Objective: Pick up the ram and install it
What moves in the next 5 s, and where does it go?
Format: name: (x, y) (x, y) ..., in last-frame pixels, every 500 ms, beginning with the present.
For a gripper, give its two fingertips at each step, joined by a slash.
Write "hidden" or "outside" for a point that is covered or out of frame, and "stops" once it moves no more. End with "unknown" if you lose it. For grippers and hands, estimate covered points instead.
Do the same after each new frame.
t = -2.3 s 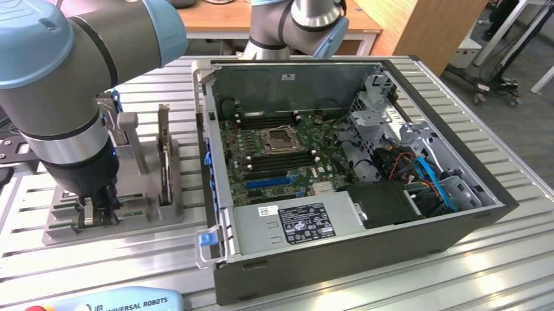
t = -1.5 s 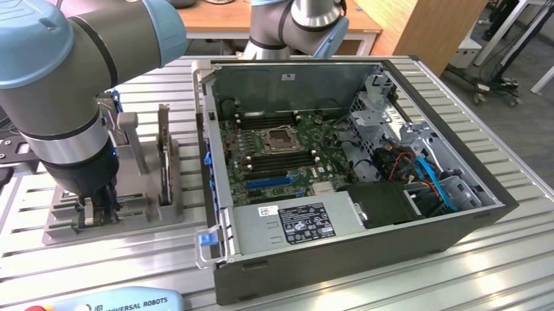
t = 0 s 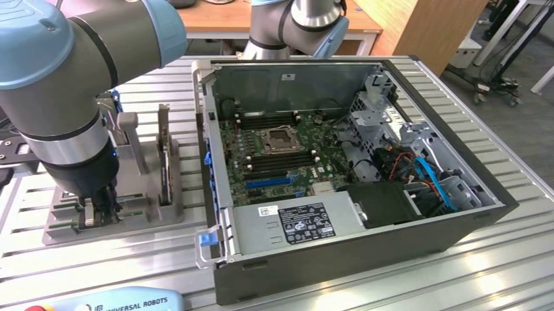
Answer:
black robot gripper: (98, 225)/(100, 217) (98, 225)/(99, 218) (98, 225)/(99, 218) (98, 224)/(99, 219) (98, 224)/(99, 219) (98, 223)/(99, 219) (98, 223)/(99, 219) (97, 222)/(98, 219) (97, 221)/(98, 218) (95, 219)/(96, 216) (92, 214)/(93, 211)

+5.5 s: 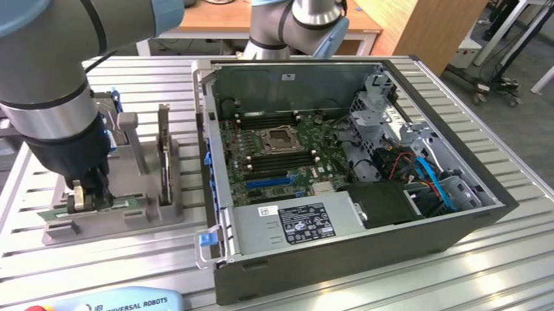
green RAM stick: (88, 209) (85, 205) (81, 199) (77, 194) (74, 190) (71, 186) (68, 181) (66, 177) (63, 172) (60, 168) (57, 163)
black robot gripper: (89, 209)/(90, 206) (86, 203)/(86, 200) (81, 197)/(82, 193) (77, 190)/(78, 187) (74, 186)/(75, 182) (71, 181)/(72, 178) (68, 177)/(69, 173) (65, 172)/(66, 168) (62, 167)/(63, 163) (59, 162)/(60, 158) (56, 157)/(57, 154)

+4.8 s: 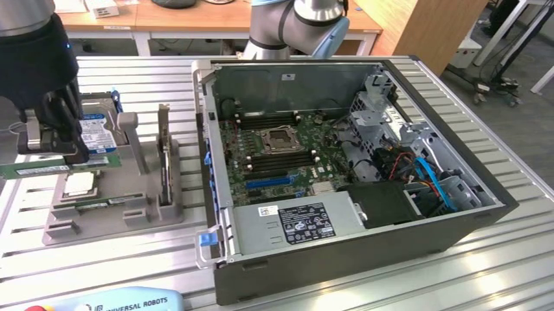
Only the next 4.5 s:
green RAM stick: (58, 165) (56, 161) (53, 156) (51, 152) (48, 146) (45, 141) (41, 136) (38, 132) stops
black robot gripper: (57, 159)/(58, 155) (54, 154)/(55, 151) (50, 149)/(51, 146) (47, 144)/(48, 141) (43, 139)/(44, 135) (40, 134)/(40, 130) (37, 130)/(38, 126) (34, 125)/(35, 122) stops

